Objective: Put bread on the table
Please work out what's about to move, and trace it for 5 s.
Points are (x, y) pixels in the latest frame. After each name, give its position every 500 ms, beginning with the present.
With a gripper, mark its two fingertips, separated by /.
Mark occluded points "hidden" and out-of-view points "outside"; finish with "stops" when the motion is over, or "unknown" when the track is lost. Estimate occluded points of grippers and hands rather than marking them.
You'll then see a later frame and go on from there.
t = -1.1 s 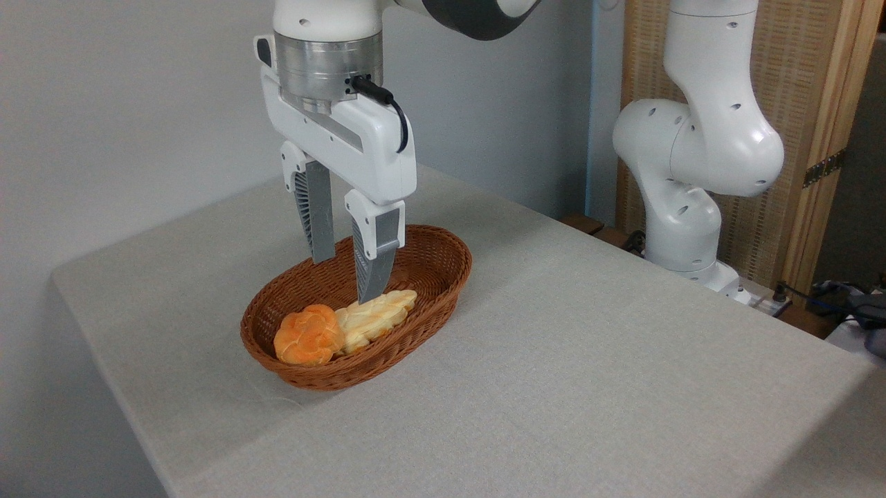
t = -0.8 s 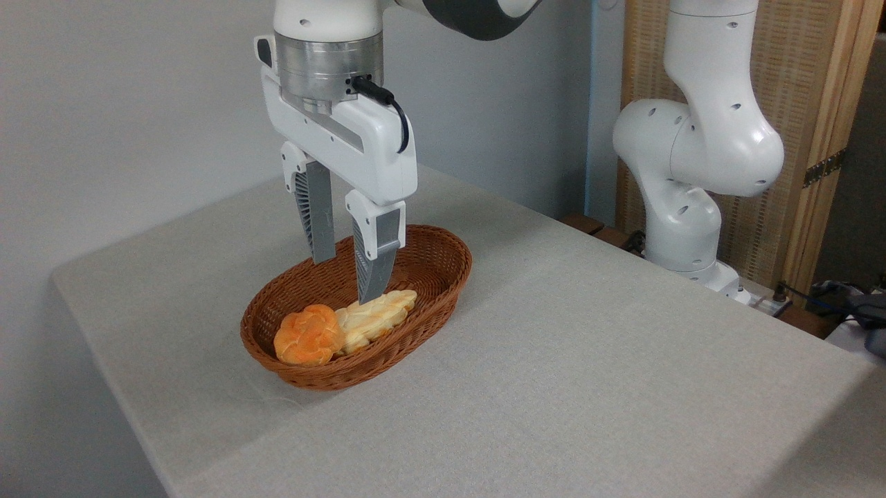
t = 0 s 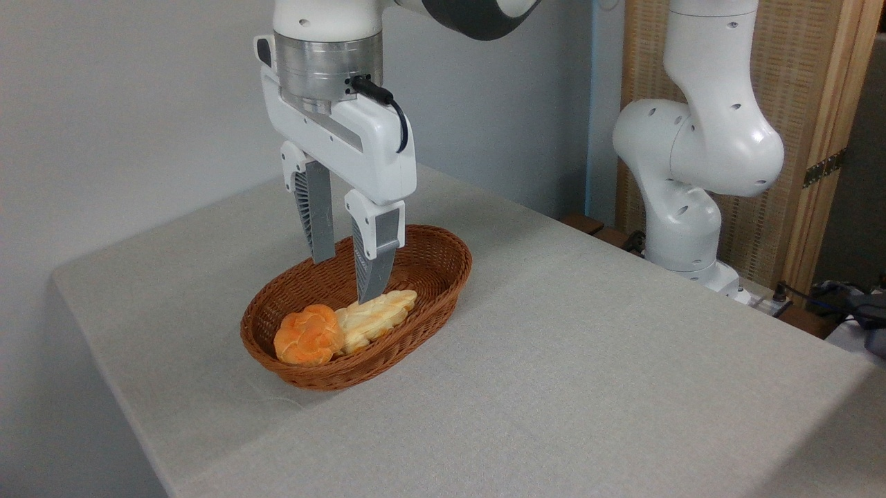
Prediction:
round orange bread roll: (309, 336) (309, 336) (309, 336) (309, 336) (309, 336) (309, 336) (308, 331) (306, 323) (304, 314) (327, 339) (353, 384)
robot gripper: (324, 260)/(367, 302) (320, 264)/(360, 306) (299, 288)/(330, 329) (302, 302)/(330, 344) (305, 308)/(332, 347) (307, 312)/(332, 350) (307, 308)/(330, 342) (307, 302)/(326, 328) (307, 295)/(322, 313) (328, 314)/(348, 337) (353, 354)/(379, 380)

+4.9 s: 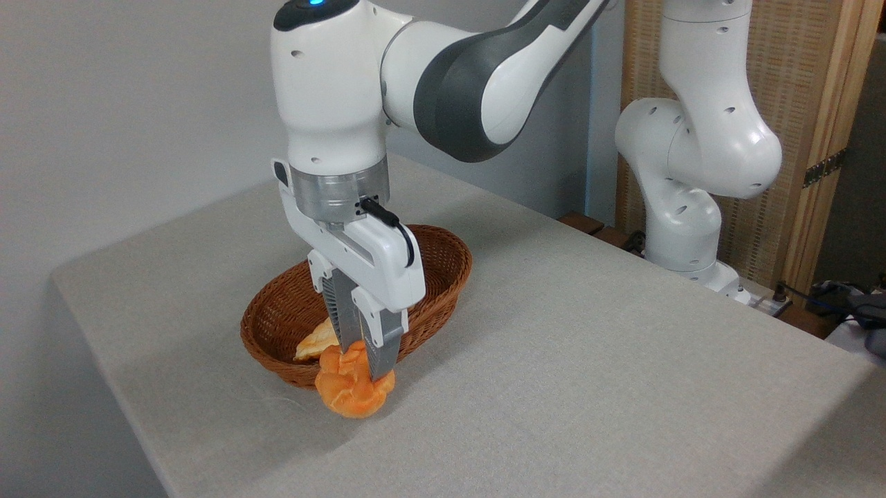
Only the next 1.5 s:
round orange bread roll: (354, 380) (347, 397) (323, 432) (318, 462)
robot gripper: (353, 354)/(378, 379) (354, 356)/(385, 385) (311, 310)/(355, 354) (282, 273)/(324, 314)

